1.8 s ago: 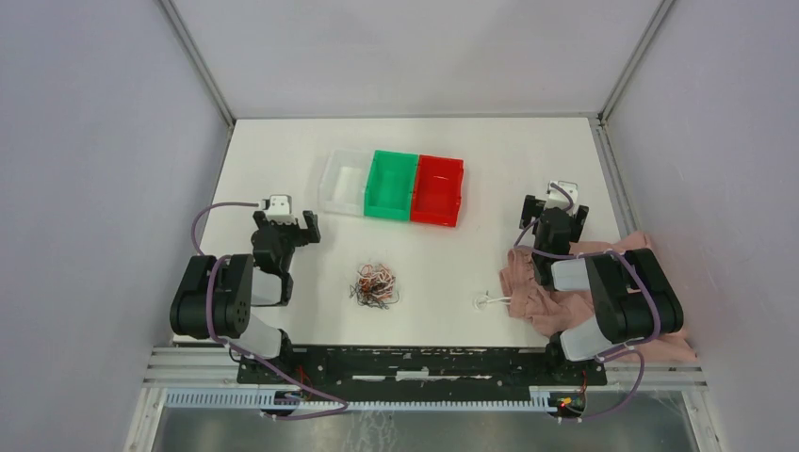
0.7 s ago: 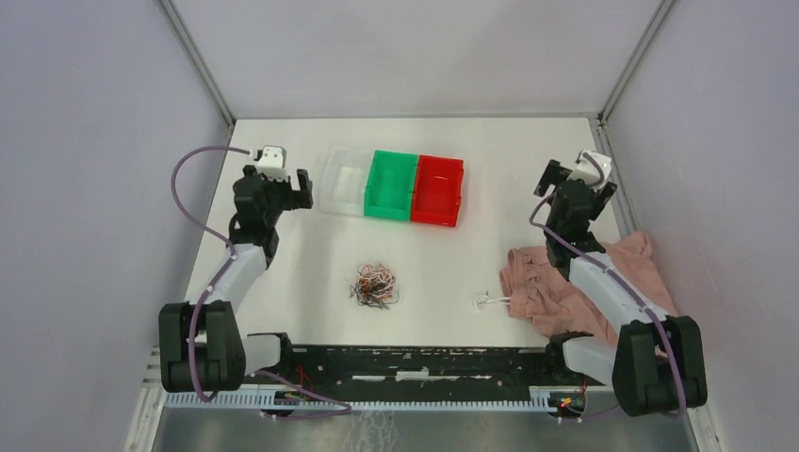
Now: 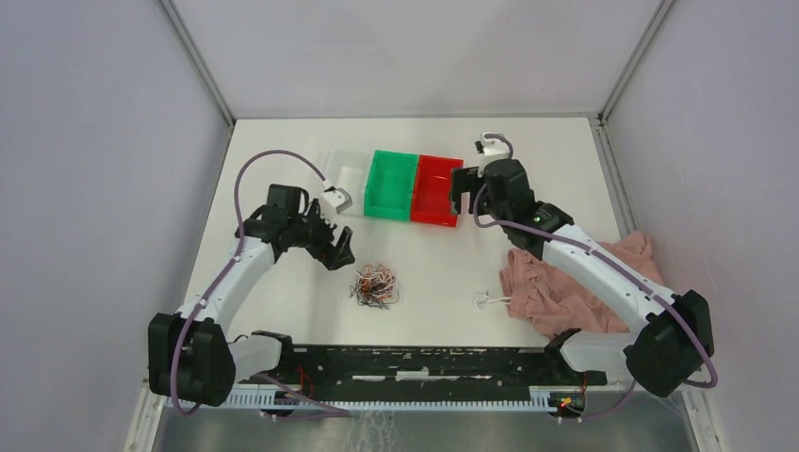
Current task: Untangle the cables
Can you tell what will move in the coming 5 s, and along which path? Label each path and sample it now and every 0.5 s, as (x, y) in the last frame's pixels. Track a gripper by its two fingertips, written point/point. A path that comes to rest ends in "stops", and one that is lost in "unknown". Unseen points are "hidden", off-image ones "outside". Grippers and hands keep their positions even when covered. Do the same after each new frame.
tangle of orange and black cables: (375, 286) (375, 286) (374, 286) (366, 280) (361, 269) (358, 262) (350, 264) (349, 268) (383, 286) stops
thin white cable: (376, 280) (376, 280) (374, 279) (364, 267) (359, 257) (355, 251) (350, 248) (346, 242) (362, 212) (353, 174) (319, 125)
thin white cable: (378, 285) (378, 285) (378, 285) (370, 279) (363, 269) (358, 262) (350, 264) (348, 267) (380, 282) (386, 281) (387, 280)
robot's left gripper: (334, 239)/(353, 259) (339, 255)/(353, 272) (345, 260)/(348, 265) (341, 237)/(341, 237) (341, 228)/(341, 228) (345, 224)/(345, 224) (347, 220)/(347, 220) (351, 200)/(351, 200) (343, 164)/(343, 164) (312, 90)/(312, 90) (236, 15)/(236, 15)
robot's right gripper: (452, 193)/(487, 188) (421, 224)/(451, 208) (415, 233)/(443, 217) (389, 249)/(416, 231) (354, 256)/(380, 234) (351, 235)/(378, 219) (341, 228)/(369, 214) (339, 233)/(366, 224) (373, 252)/(400, 245) (393, 254)/(419, 248) (397, 255)/(423, 250)

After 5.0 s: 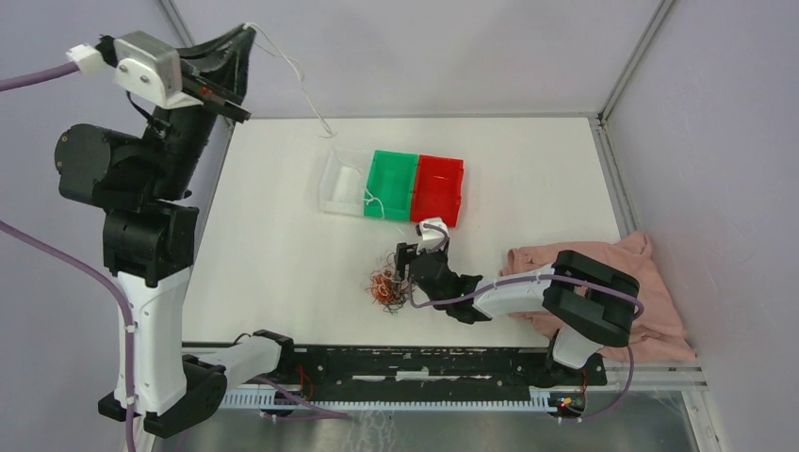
thin white cable: (328, 129) (194, 73) (262, 117) (328, 154) (388, 173) (430, 166) (439, 169) (436, 174) (439, 185) (438, 192) (433, 193)
robot's left gripper: (250, 25)/(250, 25) outside (278, 71)/(278, 71) (320, 111)/(320, 111) (368, 122)/(368, 122) (424, 113)/(424, 113) (438, 117)/(438, 117) (441, 122)/(441, 122) (443, 146)/(443, 146) (428, 159)/(428, 159) (430, 157)/(442, 168)
robot's right gripper: (396, 254)/(422, 249) (405, 258)/(420, 256) (387, 245)/(417, 236) (405, 214)/(435, 209) (457, 184)/(487, 190) (476, 185)/(504, 195) (482, 186)/(510, 197) (483, 193)/(510, 204) stops

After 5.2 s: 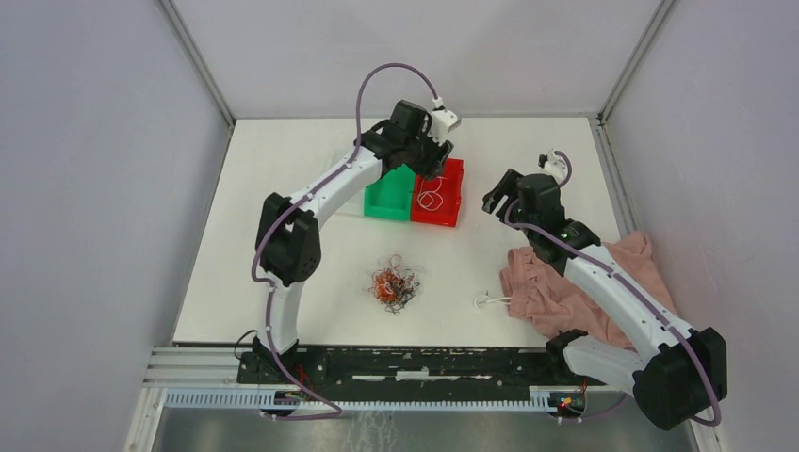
robot's left gripper: (429, 161)/(442, 172) (410, 136)/(422, 143) (423, 146)/(436, 149) (427, 142)/(435, 144) (431, 141)/(436, 142) (427, 144)/(435, 145) (432, 151)/(432, 151) (440, 148)/(440, 148) (435, 179)/(435, 179) (440, 190)/(440, 190) (428, 173)/(444, 185)
robot's right gripper: (487, 196)/(512, 209) (475, 187)/(498, 198) (478, 186)/(500, 195) (477, 187)/(496, 194) (479, 191)/(495, 197) (479, 189)/(495, 195) (480, 190)/(493, 195) (479, 194)/(491, 199) stops

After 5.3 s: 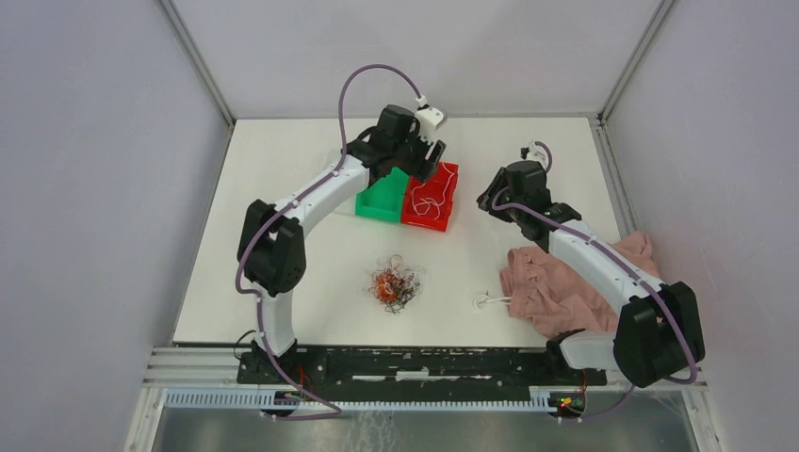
thin white cable: (393, 280) (393, 280) (393, 280) (393, 280) (393, 280) (393, 280) (390, 277) (382, 269) (373, 262) (367, 254) (359, 239)
robot's left gripper: (416, 156)/(435, 170) (328, 155)/(343, 158) (314, 175)/(326, 178) (318, 192)/(331, 195) (321, 203)/(336, 208) (324, 209)/(339, 215) (324, 210)/(338, 216) (337, 216)/(347, 228) (355, 233)/(358, 238) (355, 227)/(355, 227) (352, 219)/(362, 244)
robot's right gripper: (481, 199)/(491, 204) (453, 188)/(464, 193) (449, 200)/(457, 202) (448, 199)/(472, 199) (422, 219)/(445, 216) (413, 264)/(429, 263) (410, 253)/(410, 253) (382, 227)/(382, 227) (345, 214)/(345, 214) (343, 211)/(343, 211) (343, 169)/(343, 169)

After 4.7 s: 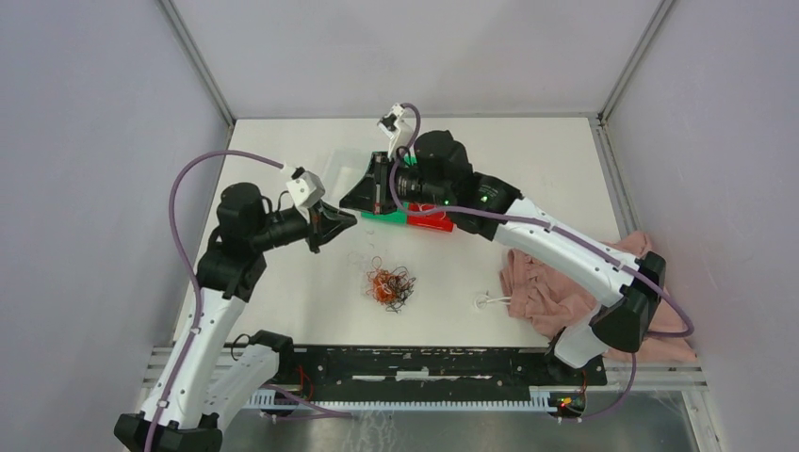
thin white cable: (366, 252) (356, 232) (353, 230) (351, 233) (347, 225) (328, 187) (288, 128) (236, 109) (186, 90) (258, 122) (316, 150)
robot's left gripper: (355, 218)/(356, 219) (356, 225)/(365, 250) (381, 234)/(381, 234) (363, 211)/(363, 211) (357, 171)/(357, 171) (348, 129)/(348, 129) (269, 3)/(269, 3) outside outside (252, 9)/(252, 9) (338, 91)/(338, 91)
robot's right gripper: (343, 199)/(343, 199) (340, 168)/(340, 168) (338, 174)/(338, 174) (378, 194)/(396, 192) (359, 245)/(375, 229) (345, 255)/(362, 240) (346, 261)/(363, 248) (351, 277)/(368, 265) (375, 290)/(392, 280) (351, 248)/(378, 230) (335, 220)/(358, 191)

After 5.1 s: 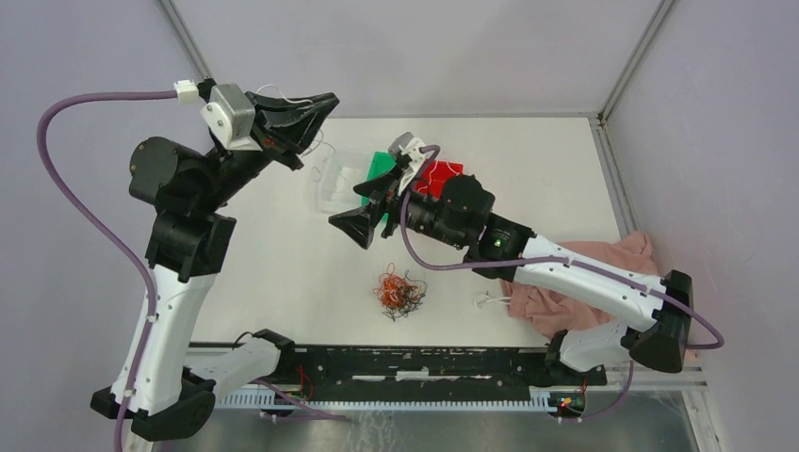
thin white cable: (317, 154) (316, 164) (315, 173) (314, 177) (327, 172) (411, 173) (427, 168) (437, 173) (437, 176) (438, 170) (437, 185)
robot's left gripper: (337, 95)/(337, 95) (337, 101)/(337, 101) (337, 105)/(337, 105) (339, 108)/(339, 108) (339, 112)/(339, 112) (341, 162)/(356, 182) (334, 174)/(358, 201) (324, 173)/(349, 196) stops
robot's right gripper: (330, 216)/(353, 188) (312, 218)/(328, 199) (326, 217)/(343, 201) (346, 213)/(366, 195) (333, 192)/(333, 192) (406, 128)/(406, 128) (445, 111)/(445, 111) (447, 127)/(447, 127) (443, 128)/(443, 128) (443, 109)/(443, 109) (451, 153)/(451, 153)

